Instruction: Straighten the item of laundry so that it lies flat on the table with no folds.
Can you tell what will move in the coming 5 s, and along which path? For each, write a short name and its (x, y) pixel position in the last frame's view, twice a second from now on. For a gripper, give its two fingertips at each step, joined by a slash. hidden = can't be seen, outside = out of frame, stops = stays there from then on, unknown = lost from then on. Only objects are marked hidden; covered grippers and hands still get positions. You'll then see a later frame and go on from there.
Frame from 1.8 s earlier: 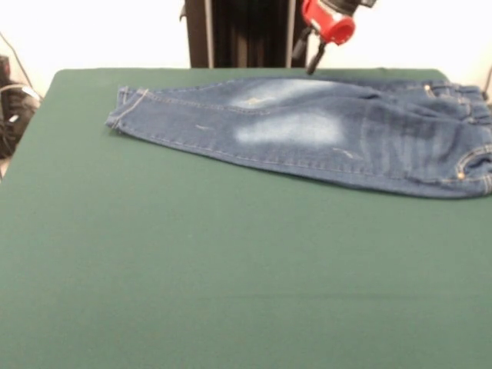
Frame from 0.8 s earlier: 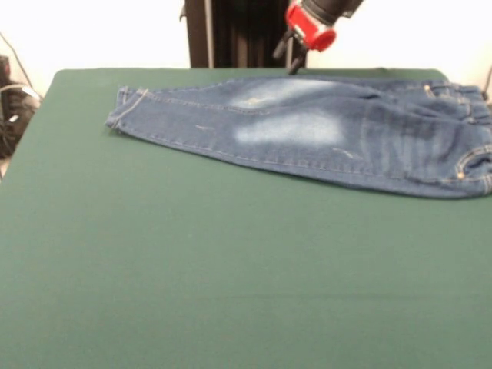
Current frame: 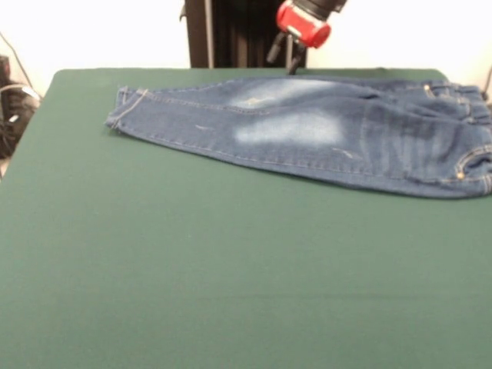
gripper: (286, 71)/(273, 61) (286, 71)/(271, 62) (286, 71)/(272, 63) (287, 70)/(274, 61) (287, 64)/(276, 53) (298, 44)/(286, 33) (291, 40)/(280, 28) (271, 62)/(260, 50) (254, 81)/(243, 68) (251, 80)/(237, 69) (248, 79)/(234, 67)

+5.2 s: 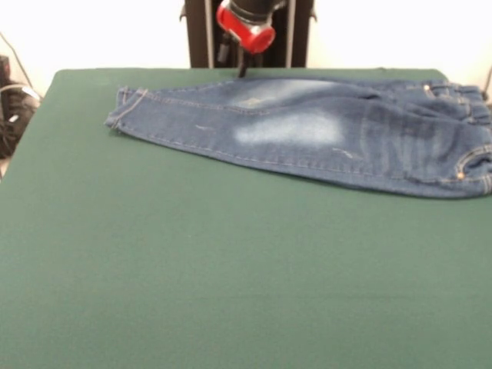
gripper: (238, 74)/(225, 61) (226, 63)/(214, 50) (225, 68)/(212, 54) (226, 88)/(211, 75) (220, 109)/(205, 97) (209, 122)/(194, 109) (203, 132)/(187, 120) (203, 133)/(185, 122) (202, 133)/(181, 124) (199, 132)/(177, 127) (199, 131)/(176, 128)

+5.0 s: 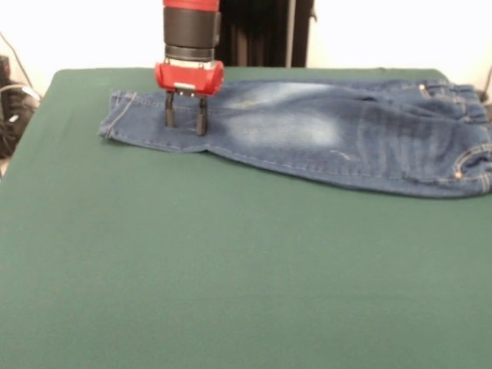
gripper: (199, 131)/(176, 127) (198, 130)/(175, 128) (197, 130)/(175, 128) (197, 132)/(174, 129) (194, 132)/(171, 130) (187, 137)/(166, 132) (186, 139)/(165, 133) (181, 137)/(159, 131) (142, 116)/(117, 107) (93, 111)/(64, 100) (79, 112)/(53, 101)

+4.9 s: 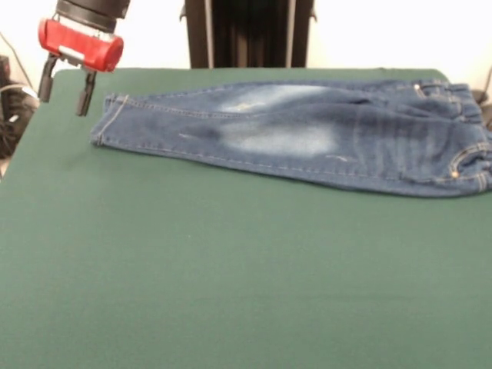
gripper: (81, 112)/(55, 101) (126, 117)/(103, 107) (170, 120)/(147, 111) (180, 124)/(158, 115) (178, 125)/(156, 119) (177, 125)/(155, 119) (177, 125)/(155, 119) (175, 124)/(152, 118) (163, 127)/(139, 121) (159, 130)/(135, 124) (156, 133)/(131, 128)

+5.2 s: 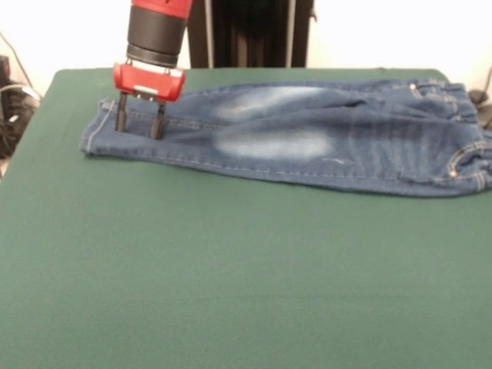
gripper: (152, 136)/(126, 130) (132, 144)/(105, 137) (120, 146)/(92, 138) (120, 144)/(94, 135) (143, 138)/(120, 128) (146, 140)/(125, 130) (143, 140)/(143, 140) (144, 138)/(144, 138) (142, 139)/(142, 139) (131, 143)/(131, 143) (116, 149)/(116, 149)

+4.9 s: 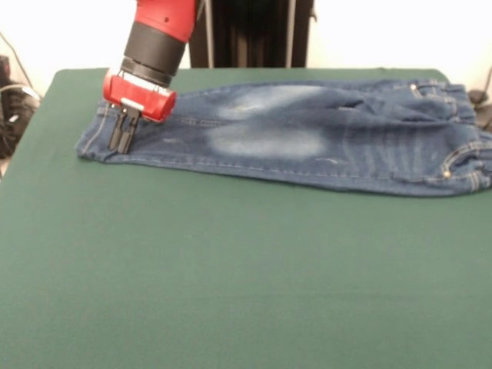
blue denim jeans: (308, 139) (296, 140) (283, 141) (278, 142) (277, 144) (277, 144) (277, 145) (278, 145) (278, 145) (277, 144) (267, 142)
gripper: (119, 148)/(119, 148) (99, 150)/(99, 150) (80, 148)/(80, 148) (69, 151)/(69, 151) (81, 167)/(81, 167) (86, 169)/(86, 169) (82, 166)/(82, 166) (97, 166)/(97, 166) (94, 159)/(94, 159) (82, 149)/(82, 149) (63, 128)/(63, 128)

